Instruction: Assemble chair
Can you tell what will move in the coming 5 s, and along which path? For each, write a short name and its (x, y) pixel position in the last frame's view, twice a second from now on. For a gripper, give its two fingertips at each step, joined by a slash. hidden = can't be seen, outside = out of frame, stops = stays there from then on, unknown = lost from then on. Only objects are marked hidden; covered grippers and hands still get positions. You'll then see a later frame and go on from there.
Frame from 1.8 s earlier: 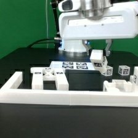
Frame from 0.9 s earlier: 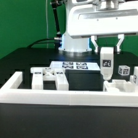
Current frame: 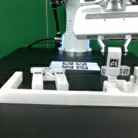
white chair leg: (114, 64) (112, 68) (118, 72) (116, 75) (115, 76) stops
gripper: (108, 54)/(120, 54) (107, 57)/(119, 57) (112, 62)/(124, 62) (111, 65)/(122, 65) (110, 67)/(122, 67) (109, 67)/(123, 68) (102, 67)/(128, 68) (99, 57)/(126, 58) (97, 60)/(124, 60) (100, 64)/(126, 64) (101, 67)/(127, 67)

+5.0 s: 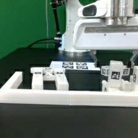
white chair leg: (115, 76) (114, 77) (114, 77) (114, 77) (114, 77) (114, 77) stops
gripper: (101, 67)/(127, 67) (108, 68)/(120, 68) (108, 67)/(120, 68) (111, 67)/(120, 68) (112, 67)/(117, 69) (110, 67)/(118, 69) (104, 67)/(124, 69) (102, 68)/(127, 69) (100, 68)/(126, 69) (106, 69)/(119, 69) (107, 69)/(118, 69)

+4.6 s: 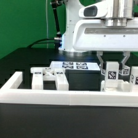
white chair leg: (112, 77) (113, 77) (114, 77) (114, 77) (114, 78) (115, 78) (115, 78) (115, 78) (115, 78) (114, 77) (114, 78)
gripper: (106, 69)/(118, 69) (106, 69)/(118, 69) (108, 69)/(118, 70) (111, 69)/(116, 70) (112, 69)/(114, 71) (110, 69)/(120, 72) (107, 69)/(128, 72) (103, 69)/(129, 70) (104, 70)/(125, 71) (109, 70)/(120, 71) (109, 70)/(119, 71)

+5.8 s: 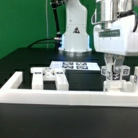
white chair seat: (122, 89) (122, 89) (122, 89) (122, 89) (122, 89) (119, 88) (121, 88) (121, 88) stops
gripper: (111, 70)/(116, 72) (111, 70)/(119, 72) (107, 69)/(130, 71) (104, 70)/(130, 71) (101, 70)/(127, 71) (107, 71)/(119, 71) (108, 71)/(119, 72) (111, 70)/(119, 72) (114, 70)/(118, 72) (114, 70)/(120, 73) (107, 70)/(126, 73)

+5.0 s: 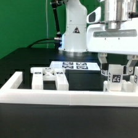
gripper: (107, 70)/(126, 73) (103, 70)/(128, 72) (102, 70)/(128, 72) (107, 71)/(121, 72) (109, 71)/(120, 72) (110, 70)/(117, 72) (113, 70)/(115, 72) (109, 70)/(118, 74) (107, 70)/(130, 73) (102, 71)/(128, 73) (101, 71)/(123, 73)

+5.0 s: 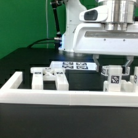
white chair leg: (115, 80) (112, 80) (112, 80) (113, 80) (114, 80) (114, 81) (114, 81) (114, 81) (113, 80) (112, 80) (111, 80)
gripper: (101, 71)/(123, 73) (106, 72)/(118, 73) (109, 71)/(118, 73) (112, 71)/(116, 73) (109, 71)/(118, 74) (102, 70)/(123, 74) (100, 71)/(126, 72) (99, 71)/(125, 72) (107, 72)/(119, 72) (107, 71)/(118, 72) (107, 71)/(115, 73)

